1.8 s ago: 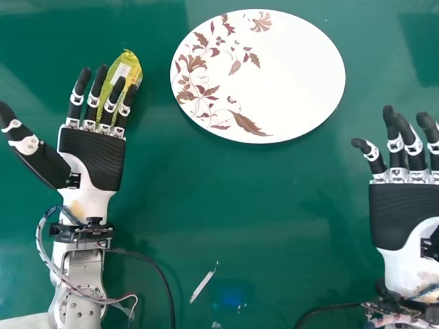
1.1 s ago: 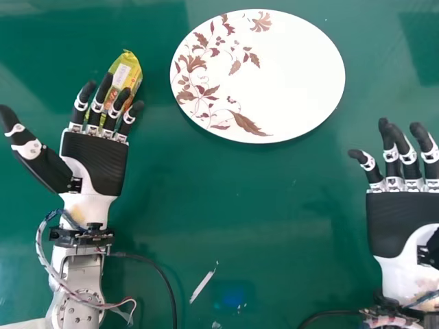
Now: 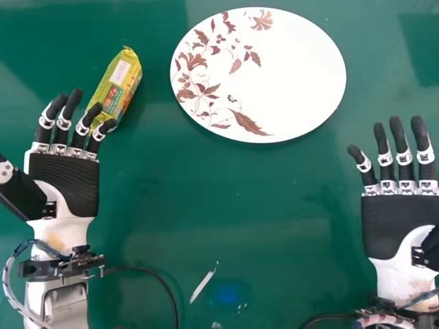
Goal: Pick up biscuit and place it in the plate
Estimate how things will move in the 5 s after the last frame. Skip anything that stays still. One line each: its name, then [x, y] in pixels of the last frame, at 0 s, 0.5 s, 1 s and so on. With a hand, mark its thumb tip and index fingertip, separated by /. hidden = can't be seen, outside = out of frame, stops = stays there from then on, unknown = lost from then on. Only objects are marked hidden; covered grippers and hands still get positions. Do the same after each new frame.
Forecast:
left robot hand: [0, 139]/[64, 97] [0, 133]/[59, 86] [1, 101]/[60, 69] [27, 71]/[59, 39] [46, 59]/[45, 17] [46, 46]/[34, 4] [56, 40]/[38, 0] [85, 51]/[58, 13] [102, 69]/[71, 42] [107, 77]/[74, 53] [116, 87]/[85, 48]
right robot hand: [438, 164]/[416, 119] [438, 164]/[421, 120] [438, 161]/[423, 119] [438, 160]/[422, 119] [438, 158]/[425, 118] [438, 154]/[429, 114] [438, 151]/[431, 112] [438, 150]/[432, 108] [438, 149]/[435, 103] stops

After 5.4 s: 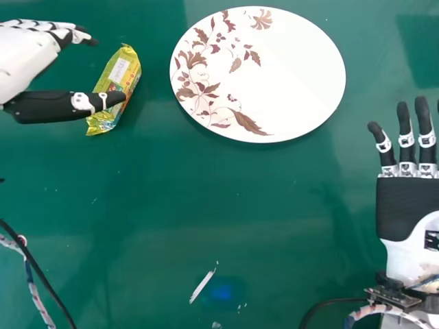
yellow biscuit packet: [113, 91] [113, 91] [113, 91] [113, 91] [115, 90] [116, 89] [115, 90] [111, 93] [110, 95] [109, 98] [108, 98]
left robot hand: [124, 97]/[97, 43] [141, 106]/[118, 64] [123, 97]/[93, 56] [119, 100]/[86, 66] [130, 109]/[99, 74] [139, 112]/[108, 72] [140, 112]/[106, 75] [137, 116]/[100, 83] [136, 111]/[98, 81] [135, 106]/[97, 80] [129, 100]/[93, 84]
right robot hand: [438, 148]/[438, 100] [438, 147]/[438, 97] [438, 147]/[438, 97] [438, 149]/[438, 98] [438, 151]/[438, 100] [438, 151]/[438, 100] [438, 152]/[438, 99] [438, 153]/[438, 98] [438, 155]/[438, 99] [438, 158]/[438, 100] [438, 162]/[438, 102]

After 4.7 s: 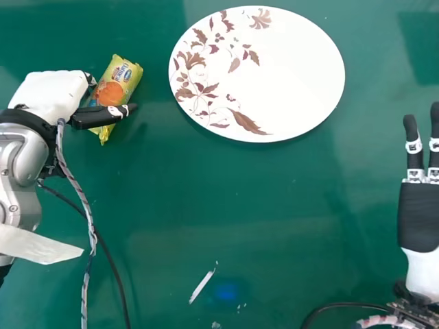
yellow biscuit packet: [111, 98] [106, 99] [104, 99] [112, 101] [111, 86] [113, 64] [117, 45] [124, 32] [152, 19] [205, 7] [215, 1]
left robot hand: [136, 106]/[96, 83] [124, 95]/[91, 85] [123, 95]/[90, 84] [130, 98]/[97, 86] [129, 83]/[92, 70] [129, 62]/[91, 49] [134, 43]/[93, 29] [142, 28]/[99, 14] [169, 17]/[128, 0] [228, 8]/[187, 0] [240, 1]/[200, 0]
right robot hand: [438, 159]/[438, 100] [438, 164]/[438, 103] [438, 162]/[438, 100] outside outside outside outside outside [438, 144]/[438, 95] stops

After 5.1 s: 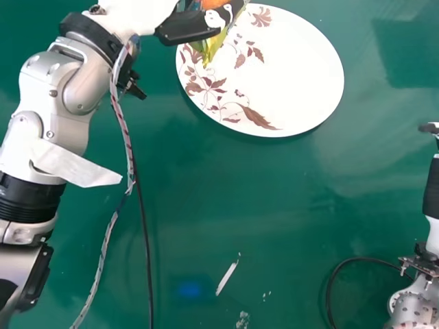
yellow biscuit packet: [217, 0] [227, 0] [239, 1] [251, 5] [263, 12] [247, 40] [234, 63] [235, 69] [236, 74] [240, 81] [248, 90]
left robot hand: [243, 0]/[202, 0] [252, 1]/[215, 0] [261, 8]/[229, 0] [267, 17]/[240, 0] [274, 27]/[248, 0] [258, 54]/[240, 24] [243, 78]/[233, 44] [238, 89]/[232, 50] [234, 101]/[232, 56] [235, 111]/[237, 62] [260, 101]/[263, 53]
right robot hand: [438, 143]/[438, 96] [438, 142]/[438, 96] [438, 142]/[438, 95] [438, 142]/[438, 96] [438, 142]/[438, 98] [438, 141]/[438, 92] [438, 140]/[438, 87] [438, 140]/[438, 85] [438, 139]/[438, 83] stops

